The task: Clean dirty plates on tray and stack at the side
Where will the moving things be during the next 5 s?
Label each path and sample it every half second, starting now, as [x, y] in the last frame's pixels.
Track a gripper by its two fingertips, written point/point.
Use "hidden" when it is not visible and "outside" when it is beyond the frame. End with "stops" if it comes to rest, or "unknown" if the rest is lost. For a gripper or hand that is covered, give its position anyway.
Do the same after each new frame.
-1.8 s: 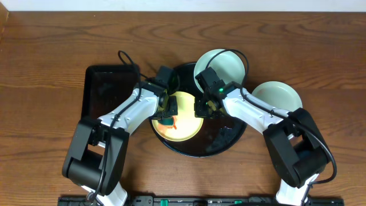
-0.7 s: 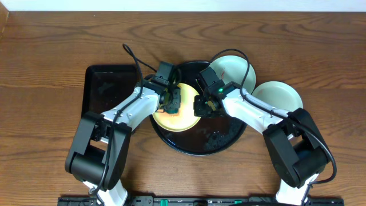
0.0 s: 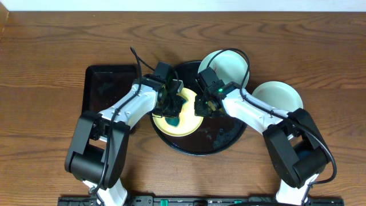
yellow plate: [178, 112] [178, 112] [178, 112] [178, 112] [178, 112] [187, 105] [197, 95] [203, 89] [209, 81] [212, 84] [206, 99]
green and yellow sponge: [175, 112] [168, 102] [174, 109] [169, 98] [169, 104] [156, 94] [138, 78] [134, 73] stops
robot's left gripper: [176, 113]/[177, 113] [164, 96]/[166, 96] [176, 108]/[177, 109] [167, 88]/[168, 89] [168, 107]/[170, 108] [143, 66]/[144, 66] [133, 73]/[134, 73] stops
robot's right gripper: [202, 111]/[202, 111] [202, 111]/[202, 111] [202, 111]/[202, 111] [202, 111]/[202, 111] [203, 111]/[203, 111] [203, 112]/[203, 112] [223, 88]/[223, 88] [222, 82]/[222, 82] [224, 79]/[224, 79] [226, 79]/[226, 79] [224, 93]/[224, 93]

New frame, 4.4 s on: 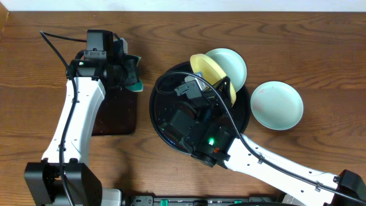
yellow plate: [213, 81] [207, 96] [201, 106] [228, 97] [255, 89] [285, 94] [277, 105] stops
green and yellow sponge: [134, 74] [134, 74] [134, 76] [136, 77] [139, 79] [144, 80] stops
robot's left gripper: [133, 74]/[134, 74] [133, 75]/[134, 74] [133, 76]/[134, 76] [133, 78]/[134, 78] [139, 80]/[140, 79] [143, 80]/[144, 80] stops
robot's right gripper: [227, 78]/[227, 78] [224, 91]/[224, 91] [225, 97]/[225, 97] [245, 92]/[245, 92] [285, 95]/[285, 95] [313, 103]/[313, 103] [304, 112]/[308, 115] [304, 92]/[312, 97] [281, 63]/[291, 66] [259, 60]/[269, 61] [243, 68]/[249, 68]

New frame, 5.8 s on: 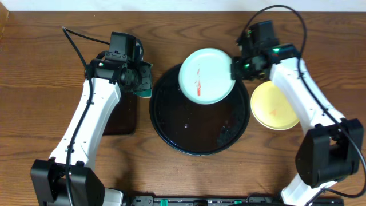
mint green plate: [207, 76] [195, 99] [193, 104] stops
green and yellow sponge: [144, 80] [144, 80] [144, 83] [150, 89] [158, 95] [160, 97] [166, 97] [180, 102] [185, 104] [180, 101] [181, 100]
robot's left gripper: [143, 80]/[144, 80] [143, 80]/[144, 80] [143, 83]/[144, 83] [157, 88]/[159, 88] [161, 92]/[162, 93] [161, 93]/[162, 93] [168, 92]/[169, 92] [180, 103]/[181, 103] [188, 97]/[189, 98] [183, 105]/[184, 105] [184, 93]/[185, 93]
robot's right gripper: [234, 72]/[234, 72] [217, 99]/[217, 99] [218, 104]/[218, 104] stops

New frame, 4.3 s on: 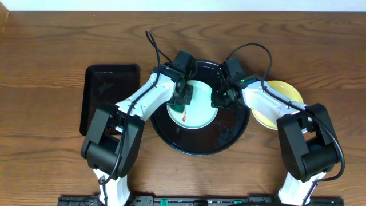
green and yellow sponge: [180, 102] [181, 100] [180, 99] [177, 98] [184, 103] [181, 102] [177, 101] [174, 100] [183, 98] [181, 108] [179, 110]
robot's left gripper: [180, 99]/[182, 99] [187, 93]/[188, 94] [183, 106]/[185, 106] [178, 96]/[179, 96] [185, 102]/[186, 103] [179, 97]/[180, 97] [187, 96]/[188, 96] [176, 99]/[178, 100] [188, 109]/[190, 109] [174, 104]/[176, 105] [192, 105]/[193, 105]

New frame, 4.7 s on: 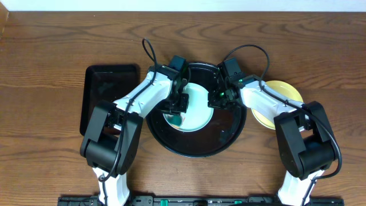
mint green plate: [188, 107] [188, 107] [187, 106] [186, 106] [186, 106] [186, 106] [190, 102] [196, 96] [211, 92] [259, 95] [292, 103]
green and yellow sponge: [177, 114] [180, 108] [183, 101] [181, 97] [182, 103] [167, 93] [138, 89] [111, 94] [112, 107] stops
robot's left gripper: [178, 114]/[180, 114] [184, 100]/[185, 100] [182, 113]/[184, 113] [181, 92]/[182, 92] [179, 113]/[181, 114] [175, 95]/[177, 95] [122, 82]/[123, 82] [109, 89]/[111, 89] [99, 96]/[118, 94] stops
robot's right gripper: [211, 104]/[211, 104] [210, 105]/[210, 105] [210, 105]/[210, 105] [210, 105]/[210, 105] [209, 105]/[209, 105] [209, 105]/[209, 105] [209, 106]/[209, 106] [223, 93]/[223, 93] [240, 90]/[240, 90] [288, 99]/[288, 99] [322, 107]/[322, 107]

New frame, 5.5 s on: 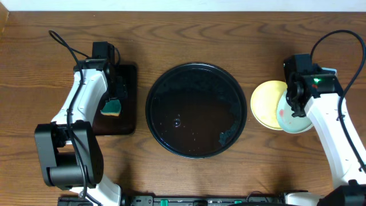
mint green plate: [301, 107] [301, 105] [303, 100] [300, 97] [298, 96] [297, 96] [297, 95] [295, 93] [291, 90] [284, 97] [277, 105]
robot's right gripper: [324, 107]/[324, 107] [325, 106]/[325, 106] [326, 102]/[326, 102] [327, 93]/[327, 93] [322, 93]/[322, 93] [321, 93]/[321, 93] [321, 92]/[321, 92] [315, 90]/[315, 90] [322, 98]/[322, 98] [310, 112]/[310, 112] [296, 115]/[311, 125]

